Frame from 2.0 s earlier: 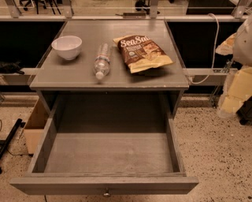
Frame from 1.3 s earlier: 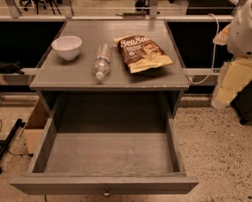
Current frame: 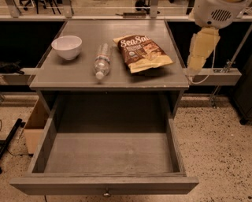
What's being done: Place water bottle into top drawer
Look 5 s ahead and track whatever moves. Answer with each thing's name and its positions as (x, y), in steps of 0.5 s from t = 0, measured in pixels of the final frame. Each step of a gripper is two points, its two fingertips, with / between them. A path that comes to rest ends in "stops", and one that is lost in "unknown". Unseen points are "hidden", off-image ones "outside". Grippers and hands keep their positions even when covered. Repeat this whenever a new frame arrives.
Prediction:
robot gripper with yellow fingers: (192, 74)/(190, 18) (179, 70)/(177, 17) (166, 65)/(163, 16) (150, 63)/(148, 16) (150, 61)/(149, 13) (143, 55)/(136, 9) (139, 53)/(122, 7) (137, 52)/(113, 7) (134, 51)/(109, 9) (127, 53)/(101, 14) (126, 53)/(98, 17)

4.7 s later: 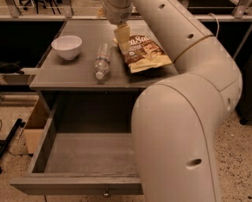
robot gripper with yellow fingers: (125, 53)/(98, 16) (126, 53)/(97, 17) (127, 52)/(96, 18) (128, 51)/(93, 20) (130, 49)/(91, 22) (129, 47)/(88, 24) (129, 45)/(85, 28) (126, 46)/(82, 29) (124, 47)/(79, 30) (122, 49)/(78, 31) (120, 52)/(77, 33)

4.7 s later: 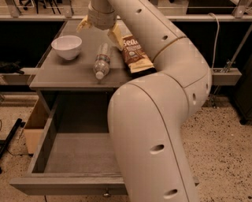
robot gripper with yellow fingers: (122, 49)/(78, 32) (120, 53)/(77, 33) (123, 58)/(79, 34) (123, 59)/(79, 37) (122, 60)/(79, 39) (122, 61)/(80, 41) (121, 61)/(78, 45) (120, 61)/(75, 49) (120, 61)/(75, 48) (120, 61)/(75, 47) (119, 60)/(76, 46)

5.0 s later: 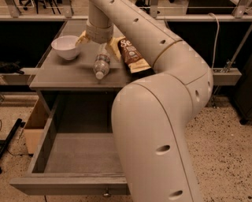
clear plastic water bottle: (102, 60) (101, 60) (101, 60) (100, 60) (99, 60) (100, 59) (100, 59) (108, 61) (115, 67) (121, 70) (128, 67)
robot gripper with yellow fingers: (119, 60)/(76, 46) (116, 62)/(81, 50) (112, 64)/(86, 53) (109, 65)/(90, 56) (108, 65)/(91, 56) (108, 65)/(92, 56) (109, 64)/(93, 56) (117, 66)/(100, 56) (125, 71)/(107, 60) (131, 74)/(113, 63) (137, 71)/(120, 59)

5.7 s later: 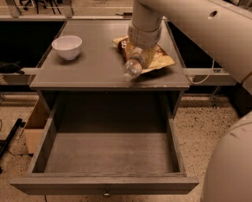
clear plastic water bottle: (136, 62) (148, 71) (162, 80) (171, 88) (169, 93) (158, 106) (154, 110) (135, 114) (123, 120) (117, 125) (117, 129)
robot gripper with yellow fingers: (145, 67)/(128, 54) (157, 77)/(141, 63) (171, 88)/(155, 72) (181, 96)/(164, 80) (178, 100)/(161, 84) (170, 112)/(148, 95) (167, 116)/(143, 98) (148, 118)/(124, 102) (137, 122)/(111, 107) (131, 127)/(105, 112) (130, 132)/(106, 117)

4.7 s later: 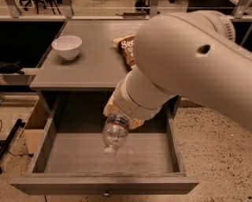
clear plastic water bottle: (117, 125) (113, 131) (108, 131) (107, 129) (110, 126) (109, 127) (107, 131) (107, 133) (107, 134) (106, 135) (108, 132)
robot gripper with yellow fingers: (131, 127)/(105, 113) (127, 134)/(103, 119) (121, 134)/(98, 120) (119, 133)/(98, 119) (120, 130)/(102, 117) (119, 131)/(101, 118) (117, 135)/(99, 122) (117, 137)/(99, 123) (117, 137)/(99, 123) (117, 138)/(100, 124) (118, 135)/(101, 122)

